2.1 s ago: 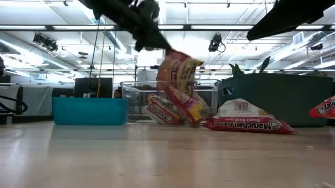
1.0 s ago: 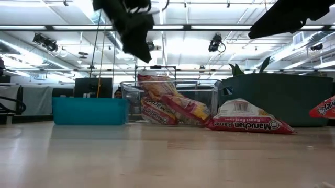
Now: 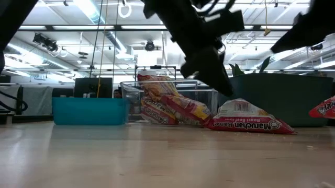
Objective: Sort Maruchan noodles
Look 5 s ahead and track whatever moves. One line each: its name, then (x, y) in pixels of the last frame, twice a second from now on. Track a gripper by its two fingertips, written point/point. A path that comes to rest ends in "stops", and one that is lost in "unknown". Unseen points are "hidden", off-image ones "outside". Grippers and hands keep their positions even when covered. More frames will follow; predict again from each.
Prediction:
red roast beef ramen packet: (247, 118) (245, 118) (245, 119) (242, 71) (196, 74) (184, 85) (183, 93) stops
robot's left gripper: (231, 89)/(231, 94) (241, 100)/(240, 108) (240, 108)/(240, 109) (231, 49)/(231, 49) (191, 55)/(191, 55) (183, 83)/(183, 83) (201, 71)/(199, 73) (230, 54)/(226, 56) (202, 68)/(196, 69) (176, 89)/(173, 91) (149, 78)/(146, 78)
robot's right gripper: (275, 49)/(272, 54) (282, 30)/(277, 36) (281, 28)/(277, 35) (282, 28)/(277, 35) (281, 27)/(277, 34) (281, 25)/(276, 33) (280, 25)/(275, 32) (311, 33)/(297, 45) outside outside outside

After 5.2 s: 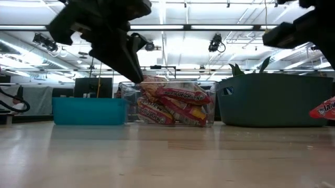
orange ramen packet: (326, 109) (306, 91) (273, 51) (250, 36) (229, 27) (221, 30) (186, 38) (129, 56) (105, 78) (95, 88) (95, 93)
robot's left gripper: (142, 82)/(140, 82) (162, 64)/(160, 64) (194, 56)/(193, 52) (222, 16)/(217, 3) (235, 25)/(227, 14) (227, 39)/(222, 35) (181, 52)/(175, 49) (120, 72)/(120, 76) (98, 83)/(97, 87) (94, 89)/(93, 94) (95, 90)/(94, 98)
robot's right gripper: outside (295, 67)/(294, 68) (241, 20)/(240, 20) outside outside outside outside (255, 21)/(247, 28) (245, 31)/(240, 35) (236, 50)/(233, 51) (234, 55)/(231, 55)

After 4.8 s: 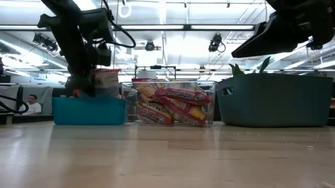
orange ramen packet: (97, 89) (93, 98) (87, 113) stops
robot's left gripper: (95, 89)/(94, 95) (92, 96)/(90, 103) (91, 87)/(87, 88) (135, 48)/(134, 43) (132, 47)/(128, 40) (125, 54)/(121, 47) (117, 60)/(110, 54) (98, 69)/(88, 64) (93, 66)/(82, 59) (142, 70)/(144, 66) (154, 84)/(155, 77)
robot's right gripper: (234, 55)/(231, 56) (234, 54)/(231, 55) (233, 52)/(230, 53) (230, 36)/(226, 39) (258, 57)/(248, 63) outside outside outside outside (261, 78)/(261, 78) outside

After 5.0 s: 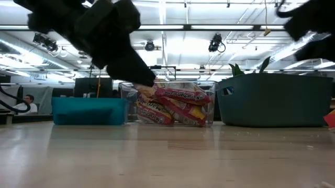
orange and yellow ramen packet: (331, 120) (301, 122) (270, 124) (263, 125) (260, 125) (240, 119) (162, 92) (118, 62) (109, 77) (99, 92) (96, 96)
robot's left gripper: (154, 84)/(155, 77) (196, 83)/(198, 84) (209, 93)/(207, 100) (214, 101)/(200, 129) (219, 103)/(210, 124) (200, 112)/(199, 113) (163, 56)/(163, 56) (123, 40)/(123, 40) (100, 78)/(100, 78) (91, 84)/(91, 85) (85, 86)/(84, 88)
robot's right gripper: outside outside outside outside/(314, 126) (292, 105)/(274, 114) (304, 90)/(287, 99) (302, 85)/(287, 90) (299, 79)/(284, 86) (298, 82)/(283, 89) (295, 81)/(279, 88) (298, 87)/(279, 93)

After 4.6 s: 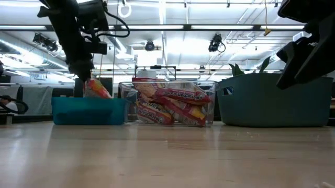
robot's left gripper: (91, 85)/(91, 85) (84, 81)/(83, 83) (112, 56)/(111, 50) (110, 46)/(108, 40) (99, 44)/(97, 38) (94, 45)/(91, 40) stops
robot's right gripper: (294, 82)/(278, 89) (297, 85)/(279, 92) (277, 53)/(265, 65) (259, 37)/(254, 45) (273, 21)/(267, 29) (265, 39)/(262, 45) stops

